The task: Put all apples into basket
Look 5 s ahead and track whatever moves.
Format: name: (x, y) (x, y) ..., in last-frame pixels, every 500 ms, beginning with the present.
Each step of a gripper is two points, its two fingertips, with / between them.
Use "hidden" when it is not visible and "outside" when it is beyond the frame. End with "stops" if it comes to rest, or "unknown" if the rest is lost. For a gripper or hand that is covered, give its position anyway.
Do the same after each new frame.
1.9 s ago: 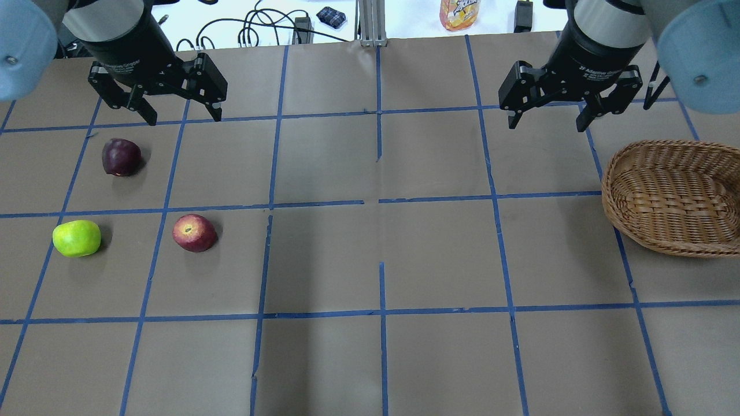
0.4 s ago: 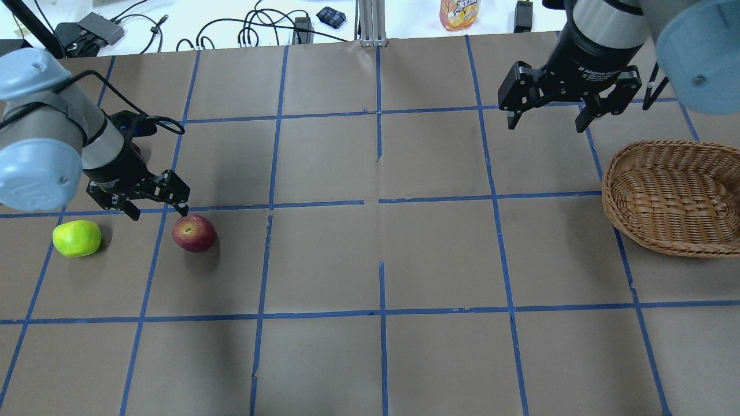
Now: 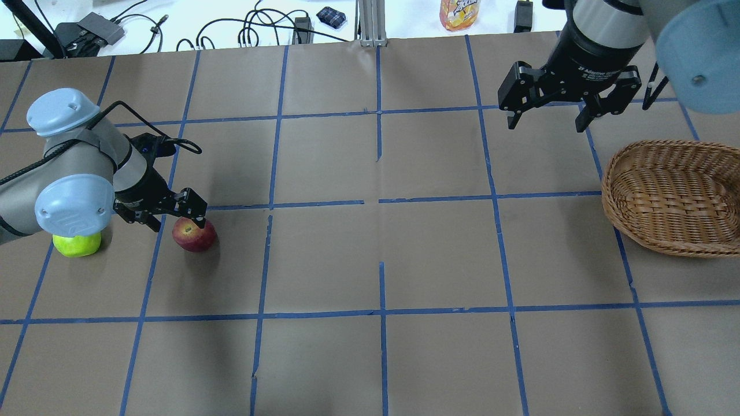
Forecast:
red apple: (194, 233) (194, 234) (210, 229) (263, 208) (322, 192) (364, 201) (375, 199) stops
robot's left gripper: (161, 228)/(202, 224) (171, 230)/(210, 228) (181, 238)/(214, 237) (204, 215)/(236, 211) (313, 200)/(345, 192) (354, 209)/(386, 200) (354, 182)/(392, 170) (247, 148)/(288, 144) (93, 193)/(138, 189) (53, 216)/(98, 213) (57, 223)/(100, 219)
robot's right gripper: (512, 124)/(575, 128) (512, 124)/(575, 128) (512, 124)/(575, 128) (512, 124)/(574, 128) (512, 124)/(574, 128) (512, 124)/(574, 128) (511, 121)/(572, 124) (455, 121)/(510, 123) (375, 153)/(420, 157) (360, 183)/(400, 184) (361, 190)/(398, 190)

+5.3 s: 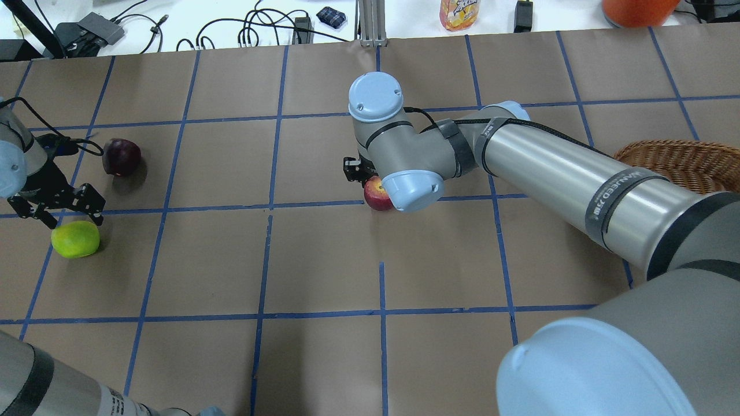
red apple: (380, 193) (485, 147) (625, 139) (649, 152) (673, 165) (682, 170) (684, 171) (683, 171) hidden (687, 170) (687, 170)
green apple: (76, 238) (71, 241) (75, 243) (160, 211) (247, 179) (312, 175) (368, 184) (373, 182) (367, 174) stops
robot's left gripper: (57, 227)/(99, 223) (49, 240)/(91, 234) (59, 249)/(98, 243) (85, 220)/(122, 217) (217, 180)/(253, 177) (319, 181)/(355, 171) (351, 190)/(387, 178) (307, 160)/(346, 150) (185, 142)/(224, 138) (111, 136)/(146, 146) (91, 144)/(124, 156)
robot's right gripper: (368, 182)/(400, 182) (454, 139)/(488, 138) (606, 138)/(639, 129) (704, 167)/(733, 156) (716, 175)/outside (673, 153)/(712, 141) (546, 145)/(590, 141) (473, 152)/(516, 152) (414, 155)/(456, 158) (355, 164)/(396, 168) (347, 173)/(386, 176)

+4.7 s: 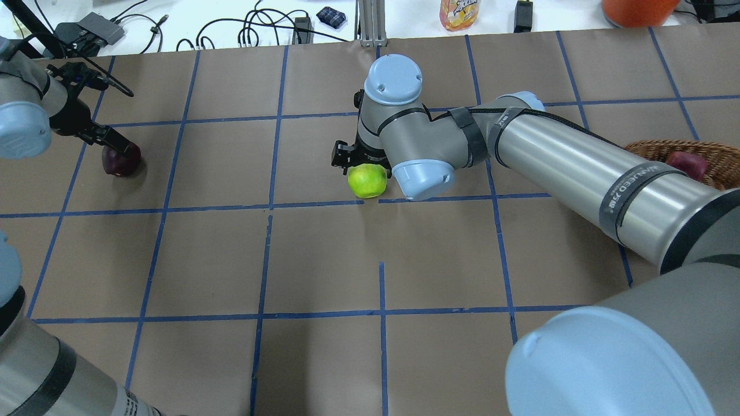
green apple: (367, 179) (367, 179) (458, 180) (565, 181) (672, 181) (661, 193) stops
dark purple apple: (121, 157) (121, 157) (145, 155) (173, 152) (202, 149) (323, 164) (381, 184) (383, 187) stops
robot's left gripper: (96, 142)/(129, 153) (94, 144)/(126, 156) (107, 155)/(137, 164) (113, 153)/(140, 161) (187, 150)/(218, 151) (313, 168)/(346, 159) (365, 189)/(398, 176) (341, 177)/(380, 163) (249, 135)/(295, 125) (175, 116)/(231, 108) (158, 116)/(219, 112)
robot's right gripper: (347, 170)/(387, 174) (348, 173)/(386, 176) (379, 160)/(418, 160) (540, 140)/(581, 129) (649, 178)/(687, 167) (645, 178)/(687, 166) (557, 164)/(602, 158) (477, 165)/(520, 163) (418, 170)/(459, 170) (370, 180)/(409, 178) (360, 193)/(397, 189)

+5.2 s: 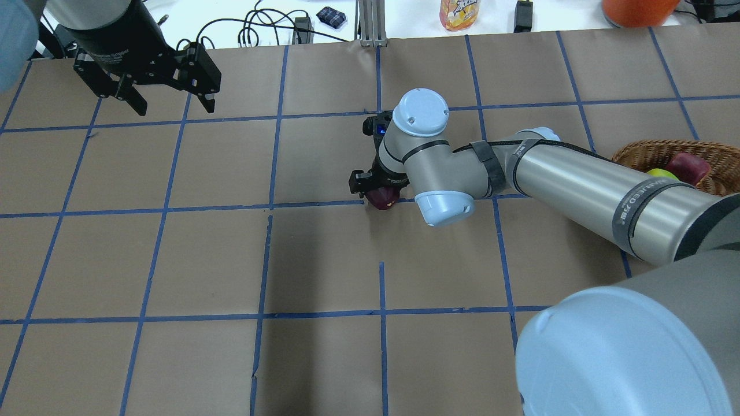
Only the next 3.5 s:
dark purple apple: (383, 191) (446, 162) (607, 130) (656, 160) (704, 190) (714, 204) (706, 209) (698, 214)
robot's left gripper: (148, 111)/(210, 108) (137, 108)/(199, 106) (131, 102)/(194, 101) (129, 100)/(192, 99) stops
robot's right gripper: (361, 193)/(396, 189) (416, 165)/(450, 162) (571, 137)/(609, 126) (702, 154)/(737, 140) (713, 183)/outside (714, 186)/outside (665, 155)/(710, 142) (558, 119)/(616, 116)

